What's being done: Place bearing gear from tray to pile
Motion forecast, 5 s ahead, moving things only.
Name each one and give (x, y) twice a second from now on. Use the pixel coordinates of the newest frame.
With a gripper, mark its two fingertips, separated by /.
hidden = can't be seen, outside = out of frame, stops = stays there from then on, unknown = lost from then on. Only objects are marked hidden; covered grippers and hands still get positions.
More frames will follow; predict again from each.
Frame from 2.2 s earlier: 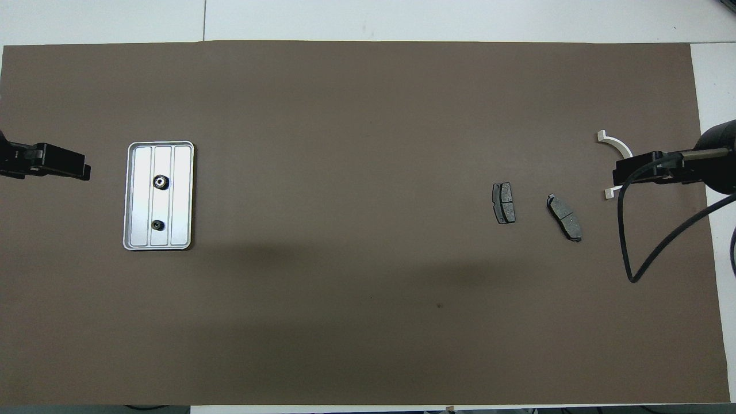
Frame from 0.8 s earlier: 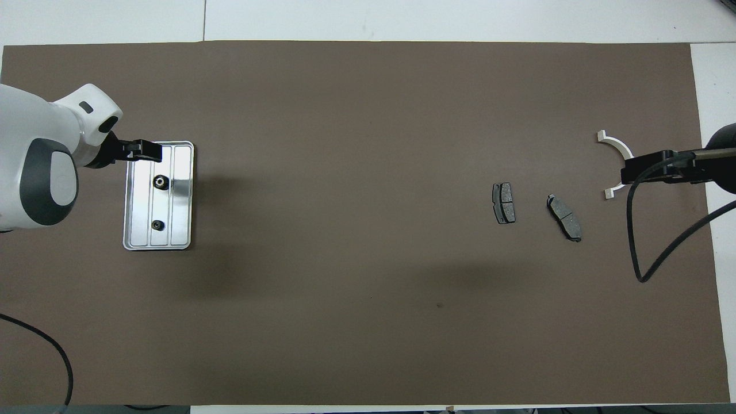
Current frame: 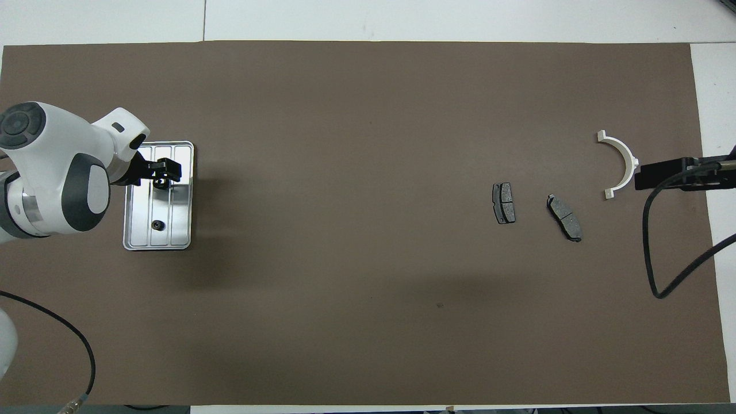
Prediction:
larger black bearing gear: (161, 182) (161, 182) (161, 182) (178, 164) (191, 151) hidden hidden (340, 202) (340, 202) (340, 202) hidden
robot's left gripper: (174, 176)/(138, 180) (175, 180)/(142, 184) (174, 183)/(147, 186) (167, 181)/(153, 183) (255, 158)/(240, 164) (348, 190)/(334, 196) (350, 201)/(335, 208) (284, 194)/(242, 206) (174, 218)/(132, 220) (170, 219)/(140, 219) (166, 221)/(137, 223)
robot's right gripper: (708, 180)/(640, 181) (706, 185)/(638, 186) (706, 184)/(638, 187) (703, 183)/(641, 188) (701, 184)/(639, 189) (699, 187)/(639, 192) (661, 205)/(608, 210) (592, 215)/(537, 215) (488, 221)/(441, 213) (408, 211)/(367, 198) (369, 197)/(334, 185)

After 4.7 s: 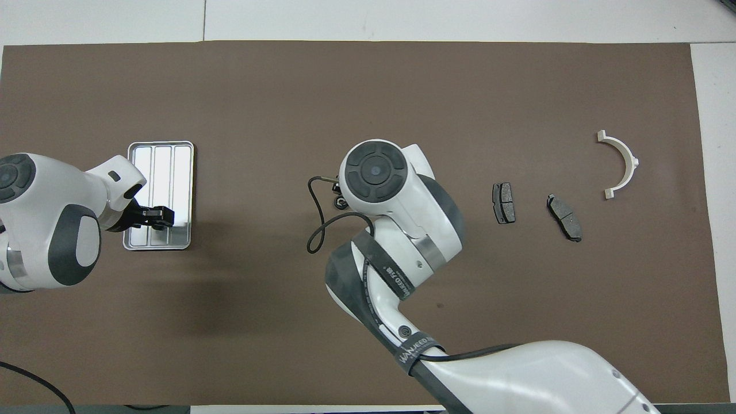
smaller black bearing gear: (158, 225) (158, 225) (158, 225) (158, 225) (158, 225) (138, 210) (125, 197) (140, 191) (156, 189) hidden hidden
robot's left gripper: (168, 220)/(138, 221) (166, 222)/(139, 224) (166, 224)/(141, 225) (166, 224)/(145, 225) (164, 223)/(151, 224) (148, 216)/(137, 217) (122, 201)/(110, 202) (140, 198)/(128, 200) (213, 186)/(201, 189) (344, 197)/(334, 201) (346, 195)/(337, 199)
robot's right gripper: (394, 206)/(356, 194) (366, 191)/(331, 178) (358, 192)/(324, 180) (357, 202)/(322, 192) (360, 204)/(330, 196) (352, 207)/(329, 200) (345, 206)/(332, 202) (366, 195)/(351, 191) (476, 148)/(457, 150) (566, 112)/(549, 117) (562, 122)/(548, 126)

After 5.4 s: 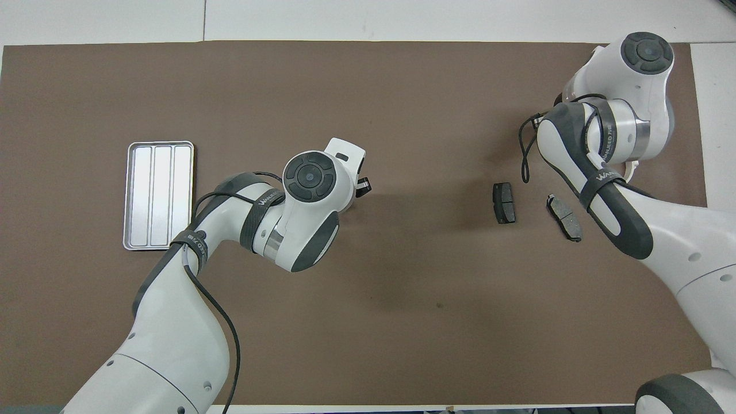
robot's left gripper: (346, 196)/(337, 199) (346, 196)/(337, 199) (352, 194)/(331, 203) (286, 175)/(245, 193) (144, 181)/(94, 193) (105, 184)/(49, 197) (103, 187)/(47, 200) (109, 175)/(54, 188) stops
robot's right gripper: (555, 124)/(541, 128) (564, 121)/(530, 131) (532, 134)/(488, 139) (450, 168)/(405, 162) (377, 208)/(334, 197) (363, 206)/(325, 194) (366, 204)/(329, 191) (369, 206)/(336, 194) (365, 208)/(336, 197) (354, 205)/(343, 201) (353, 205)/(344, 202)

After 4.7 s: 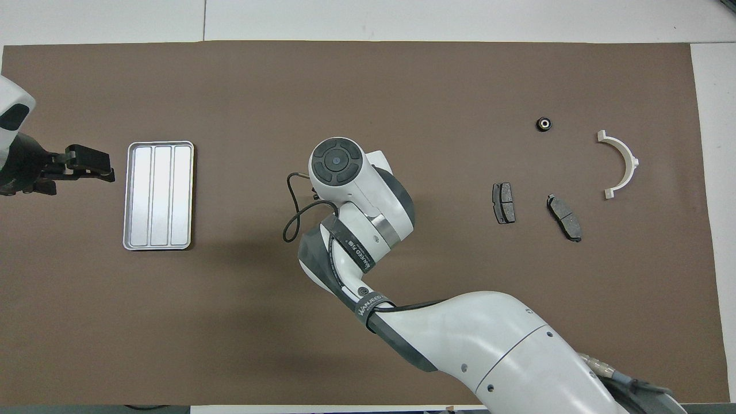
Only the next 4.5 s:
robot's left gripper: (107, 174)/(51, 187) (106, 173)/(50, 185) (88, 167)/(29, 181) (85, 175)/(25, 189) stops
robot's right gripper: (353, 205)/(344, 201) (358, 204)/(349, 201) (448, 142)/(437, 142) (516, 122)/(505, 124) (515, 128)/(505, 130) (520, 129)/(499, 132) (536, 123)/(498, 129) (557, 113)/(515, 120) (627, 133)/(570, 140) (697, 184)/(633, 194)

